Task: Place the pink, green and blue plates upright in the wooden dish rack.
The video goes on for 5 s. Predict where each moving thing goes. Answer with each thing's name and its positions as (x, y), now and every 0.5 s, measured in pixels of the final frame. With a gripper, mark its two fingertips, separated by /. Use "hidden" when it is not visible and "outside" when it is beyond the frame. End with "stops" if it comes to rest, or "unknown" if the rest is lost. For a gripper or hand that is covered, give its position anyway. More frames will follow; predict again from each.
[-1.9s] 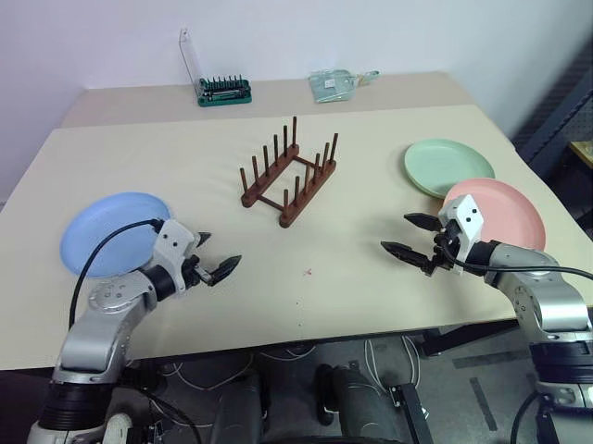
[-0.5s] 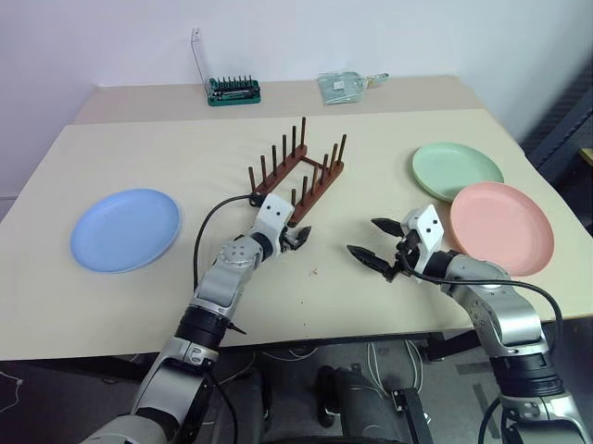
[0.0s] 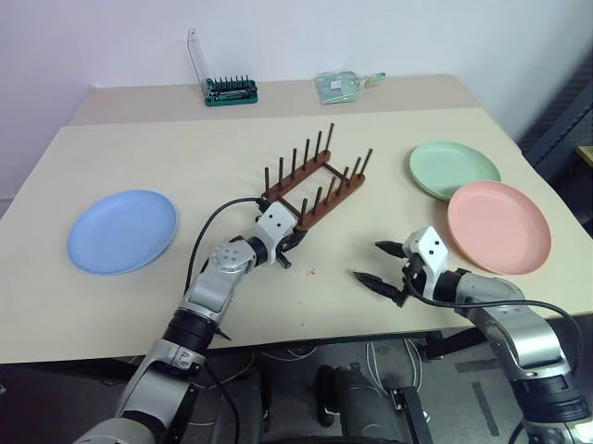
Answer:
wooden dish rack: (313, 185) (335, 209) (335, 210) (333, 200) (327, 185) (329, 181) stops
pink plate: (499, 228) (501, 228) (501, 228) (498, 227) (494, 224) (496, 225) (498, 226) (499, 227) (509, 230) (455, 162) (384, 76)
left gripper: (295, 221)/(308, 231) (296, 238)/(303, 251) (291, 263)/(295, 268) (303, 239)/(307, 242) (290, 213)/(293, 216) (306, 225)/(309, 228) (337, 246)/(339, 251) (368, 267)/(370, 274) (364, 267)/(366, 273) (356, 259)/(358, 265) (347, 249)/(348, 254)
right gripper: (353, 272)/(374, 243) (354, 282)/(375, 252) (376, 262)/(381, 254) (372, 230)/(376, 227) (368, 214)/(371, 212) (388, 224)/(396, 221) (418, 240)/(433, 234) (448, 256)/(471, 248) (462, 256)/(470, 248) (427, 175)/(431, 169) (378, 74)/(381, 70)

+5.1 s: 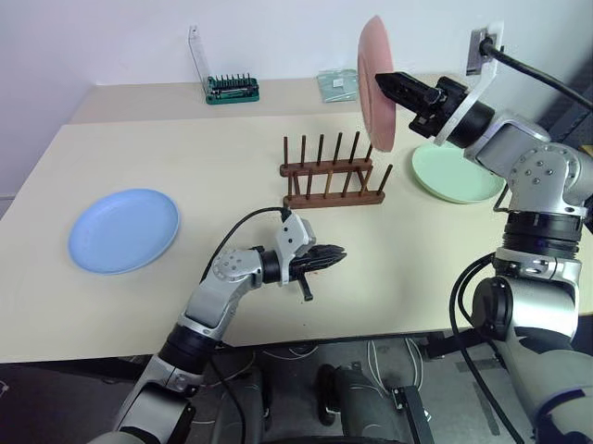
pink plate: (376, 83) (376, 109) (382, 134) (373, 137) (374, 139) (374, 139) (371, 138) (375, 139) (384, 139) (391, 140) (395, 142)
green plate: (459, 172) (456, 171) (456, 171) (447, 168) (449, 168) (475, 137) (482, 23) (339, 44) (334, 117) (344, 126) (351, 133)
right gripper: (374, 78)/(376, 74) (378, 94)/(380, 91) (391, 87)/(396, 83) (420, 162)/(449, 141) (433, 190)/(448, 176) (446, 162)/(451, 155) (463, 31)/(467, 26) (351, 31)/(354, 26) (335, 105)/(339, 103) (333, 73)/(348, 62) (323, 89)/(344, 66)

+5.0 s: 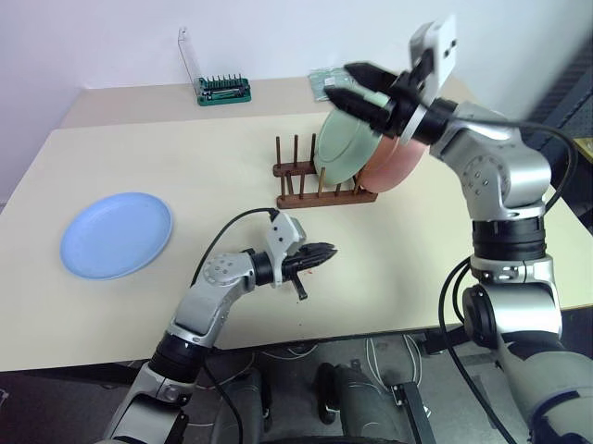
green plate: (351, 133) (351, 143) (364, 146) (362, 146) (359, 145) (360, 145) (354, 144) stops
blue plate: (117, 236) (113, 237) (124, 230) (140, 161) (156, 91) (219, 94) (249, 91) (265, 91) (285, 91) (292, 111) (293, 130)
left gripper: (335, 245)/(337, 251) (211, 169)/(251, 179) (91, 252)/(100, 270) (96, 185)/(104, 197) (102, 117)/(107, 124) (160, 99)/(165, 106) (160, 77)/(165, 84) (78, 34)/(90, 44) (196, 158)/(218, 173) (246, 210)/(270, 228) (249, 213)/(273, 231)
right gripper: (323, 89)/(344, 66) (274, 190)/(284, 156) (258, 204)/(265, 172) (260, 202)/(269, 164) (263, 200)/(272, 156) (252, 173)/(256, 128) (259, 161)/(255, 150) (268, 144)/(265, 136) (281, 98)/(282, 93) (292, 86)/(297, 81) (312, 75)/(325, 68)

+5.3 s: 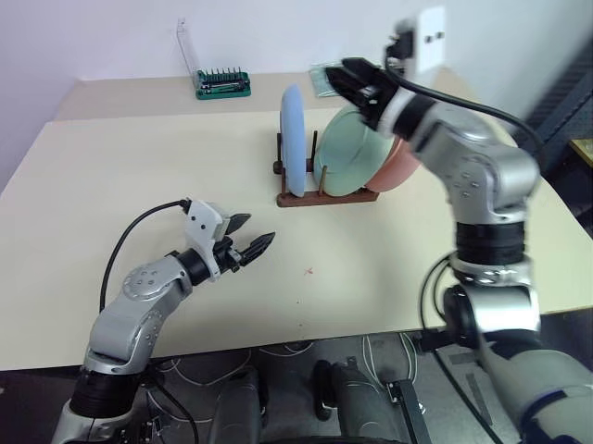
pink plate: (397, 140) (389, 139) (379, 138) stops
green plate: (354, 146) (352, 146) (349, 143) (347, 142) (349, 142) (351, 142) (352, 142) (352, 142) (345, 141) (339, 140) (337, 141)
left gripper: (251, 215)/(275, 232) (269, 213)/(292, 233) (274, 213)/(297, 234) (274, 215)/(297, 235) (274, 215)/(297, 235) (275, 215)/(298, 235) (276, 215)/(299, 236) (277, 216)/(300, 236) (277, 216)/(300, 236) (258, 216)/(281, 235) (222, 216)/(246, 234)
right gripper: (324, 69)/(341, 60) (407, 110)/(411, 105) (402, 139)/(405, 135) (417, 133)/(420, 128) (379, 171)/(382, 166) (357, 191)/(360, 187) (355, 192)/(358, 188) (358, 186)/(360, 182) (356, 174)/(359, 170) (383, 181)/(385, 177) (420, 194)/(423, 190)

